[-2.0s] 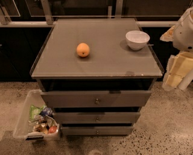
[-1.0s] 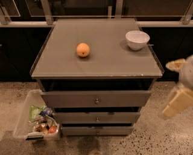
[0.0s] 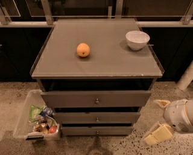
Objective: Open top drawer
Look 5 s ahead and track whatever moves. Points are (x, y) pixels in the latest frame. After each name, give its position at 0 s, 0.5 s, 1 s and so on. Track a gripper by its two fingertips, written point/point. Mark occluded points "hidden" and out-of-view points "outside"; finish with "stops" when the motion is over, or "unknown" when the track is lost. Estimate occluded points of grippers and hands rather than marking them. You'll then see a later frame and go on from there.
robot gripper with yellow fingers: (154, 101)/(144, 143) (153, 100)/(143, 139) (145, 97)/(137, 133) (137, 94)/(130, 127) (135, 93)/(128, 126) (126, 87)/(120, 117) (120, 83)/(115, 111) (122, 85)/(114, 115) (122, 86)/(112, 117) (121, 86)/(111, 117) (119, 85)/(111, 116)

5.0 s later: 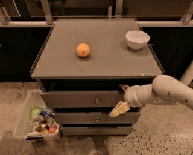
gray top drawer: (96, 94) (96, 95) (96, 95) (96, 97) (96, 98) (96, 100) (96, 102) (96, 102) (96, 102) (96, 103) (96, 103)
robot gripper with yellow fingers: (119, 85)/(111, 116) (120, 87)/(111, 118) (120, 87)/(111, 118) (122, 90)/(113, 120) (122, 91)/(112, 122) (122, 94)/(113, 124) (123, 96)/(115, 126) (122, 94)/(113, 123) (121, 92)/(112, 121) (122, 94)/(112, 123) (123, 96)/(113, 125)

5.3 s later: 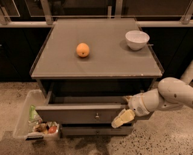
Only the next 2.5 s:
gray top drawer: (96, 104) (96, 106) (96, 108) (96, 113) stops
robot gripper with yellow fingers: (123, 97)/(113, 126) (124, 101)/(114, 130) (125, 104)/(115, 134) (125, 111)/(116, 141) (125, 112)/(116, 142) (124, 110)/(116, 141)

